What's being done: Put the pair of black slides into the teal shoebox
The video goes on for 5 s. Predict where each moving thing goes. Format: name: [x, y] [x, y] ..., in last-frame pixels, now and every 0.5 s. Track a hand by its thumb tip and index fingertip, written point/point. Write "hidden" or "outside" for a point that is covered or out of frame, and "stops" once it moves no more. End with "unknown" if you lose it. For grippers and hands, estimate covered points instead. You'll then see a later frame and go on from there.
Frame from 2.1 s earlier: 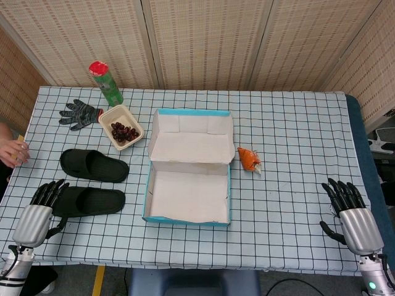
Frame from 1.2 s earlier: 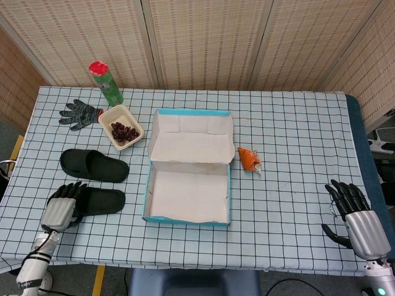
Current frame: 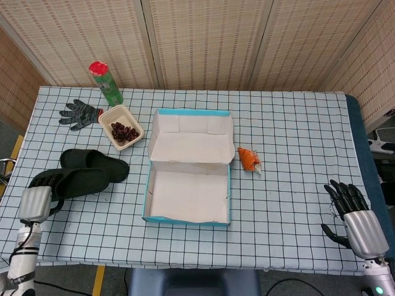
black slide: [70, 183] [108, 170] [171, 179] [198, 184] [190, 177] [179, 181] [185, 185] [198, 188] stops
teal shoebox: [189, 168] [189, 168] [189, 168] [189, 167] [187, 163] [179, 161] [186, 163] [199, 166] stops
left robot hand: [63, 198]/[62, 175] [98, 187]/[96, 158] [153, 190]/[162, 164] [180, 194]/[191, 169] [173, 190]/[184, 165] [167, 194]/[177, 171] [172, 197]/[183, 173] [171, 192]/[184, 161] [138, 166]/[147, 134] [90, 178]/[99, 144] [86, 179]/[92, 149]
right robot hand: [322, 224]/[325, 185] [318, 226]/[319, 187] [317, 225]/[318, 186] [318, 225]/[319, 185] [317, 226]/[317, 186] [316, 227]/[315, 188] [316, 228]/[316, 188] [316, 228]/[316, 189] [317, 228]/[317, 188] [316, 229]/[316, 189] [313, 233]/[312, 194]
human hand: outside [11, 150]/[10, 157] [10, 142]/[11, 149] [7, 139]/[9, 146] [7, 139]/[9, 146] [7, 139]/[9, 146] [7, 139]/[9, 146] [7, 140]/[8, 147] [7, 144]/[10, 150] outside outside

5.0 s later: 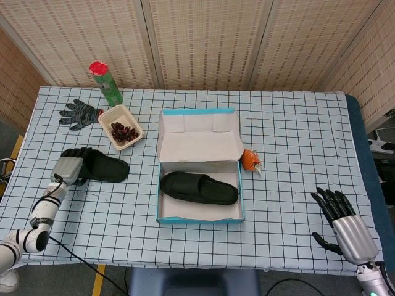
black slide: [94, 165] [95, 165] [93, 163] [90, 159] [98, 155] [139, 175] [178, 200] [189, 203] [190, 194] [188, 196] [187, 198]
left robot hand: [86, 179]/[92, 149] [90, 176]/[96, 146] [87, 176]/[93, 151] [85, 172]/[89, 148] [93, 169]/[97, 143] [126, 187]/[135, 159] [161, 208]/[177, 180] [173, 210]/[188, 183] [176, 200]/[190, 176] [173, 202]/[186, 178] [172, 204]/[185, 181]
right robot hand: [313, 233]/[312, 194] [312, 234]/[310, 194] [312, 234]/[309, 195] [311, 234]/[308, 196] [309, 235]/[305, 196] stops

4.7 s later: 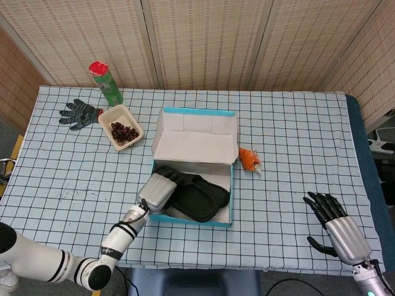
black slide: [192, 187] [190, 186] [189, 185] [190, 185] [194, 186] [200, 187] [200, 187] [200, 187] [200, 187] [200, 187] [193, 190]
black slide: [187, 197] [187, 198] [187, 199] [187, 200] [193, 199] [202, 197] [200, 197] [198, 196] [196, 197] [194, 198] [192, 199]
left robot hand: [172, 203]/[185, 179] [172, 205]/[185, 182] [173, 206]/[186, 183] [174, 207]/[187, 184] [179, 206]/[192, 179] [188, 205]/[200, 175] [187, 205]/[199, 179] [184, 205]/[197, 179] [182, 206]/[195, 179] [180, 206]/[192, 180] [174, 210]/[187, 181]
right robot hand: [307, 237]/[303, 197] [307, 237]/[303, 198] [307, 237]/[302, 198] [307, 238]/[302, 198] [306, 238]/[301, 199] [305, 238]/[301, 199] [297, 239]/[289, 201] [267, 237]/[252, 203] [235, 228]/[216, 199] [221, 221]/[207, 192] [221, 214]/[209, 188]

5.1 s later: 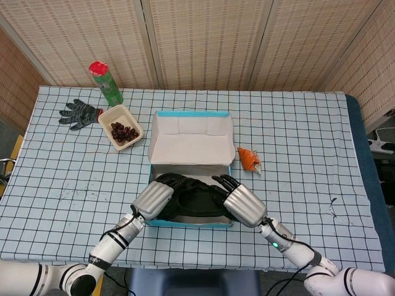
black slide: [191, 200] [189, 202] [189, 199] [191, 197] [195, 204] [193, 209] [194, 211] [194, 211] [191, 210] [186, 208] [185, 207]
left robot hand: [173, 211]/[185, 181] [165, 212]/[183, 178] [160, 209]/[183, 172] [160, 207]/[183, 168] [165, 204]/[182, 169] [164, 207]/[183, 172] [161, 209]/[181, 172] [160, 210]/[181, 171] [159, 209]/[180, 170] [158, 208]/[176, 169] [155, 208]/[174, 169]
right robot hand: [222, 213]/[210, 187] [226, 212]/[211, 184] [223, 210]/[209, 183] [221, 210]/[209, 184] [223, 212]/[215, 192] [223, 220]/[215, 200] [227, 224]/[215, 186] [235, 218]/[222, 176] [229, 216]/[216, 178] [224, 215]/[211, 179] [227, 216]/[214, 178]

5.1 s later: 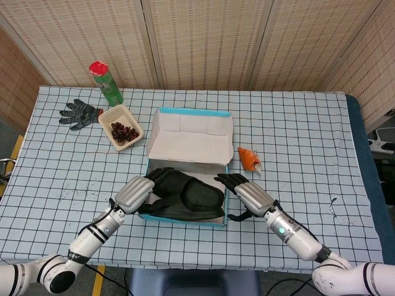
black slide: [186, 187] [186, 187] [186, 187] [186, 187] [186, 187] [186, 187] [186, 187] [186, 187] [186, 187] [186, 187] [186, 177]
teal shoebox: [188, 167] [188, 167] [188, 167] [188, 167] [188, 167] [188, 167] [188, 167] [188, 167] [188, 167] [188, 167] [189, 158]
left robot hand: [154, 208]/[173, 170] [153, 209]/[169, 176] [158, 210]/[170, 178] [180, 234]/[188, 194] [180, 237]/[191, 199] [176, 226]/[183, 193] [176, 212]/[182, 179] [176, 209]/[181, 176] [177, 215]/[184, 179] [180, 215]/[189, 181] [177, 206]/[194, 186]
right robot hand: [228, 216]/[214, 178] [250, 205]/[241, 163] [263, 203]/[255, 164] [264, 204]/[257, 163] [264, 206]/[256, 166] [262, 207]/[253, 167] [262, 207]/[254, 167] [262, 207]/[253, 167] [261, 208]/[253, 169] stops

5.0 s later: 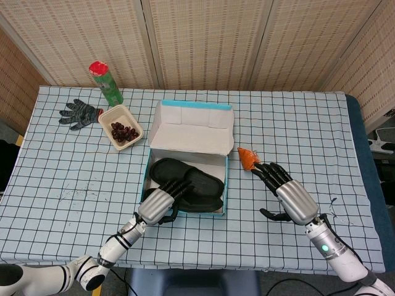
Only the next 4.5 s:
black slide: [186, 177] [186, 177] [186, 177] [186, 177] [186, 176] [187, 174] [187, 169] [189, 165] stops
black slide: [183, 200] [183, 197] [183, 197] [183, 197] [183, 196] [183, 193] [184, 190] [187, 187] stops
teal shoebox: [189, 158] [189, 157] [189, 157] [189, 157] [189, 157] [189, 155] [189, 152] [191, 148] stops
left robot hand: [177, 206]/[194, 186] [185, 213]/[193, 180] [158, 196]/[164, 162] [149, 188]/[153, 155] [149, 186]/[151, 154] [147, 185]/[151, 154] [146, 185]/[149, 154] [145, 185]/[147, 153] [136, 187]/[138, 156] [109, 199]/[112, 166]
right robot hand: [260, 210]/[251, 170] [259, 210]/[249, 171] [234, 215]/[221, 198] [218, 218]/[200, 200] [211, 220]/[190, 204] [210, 218]/[190, 203] [210, 214]/[192, 200] [212, 211]/[195, 198] [223, 208]/[207, 192] [256, 202]/[240, 176]
human hand: outside [4, 120]/[6, 126] [12, 122]/[17, 130] [16, 130]/[22, 139] [16, 140]/[19, 150] [18, 150]/[15, 163] outside outside outside outside

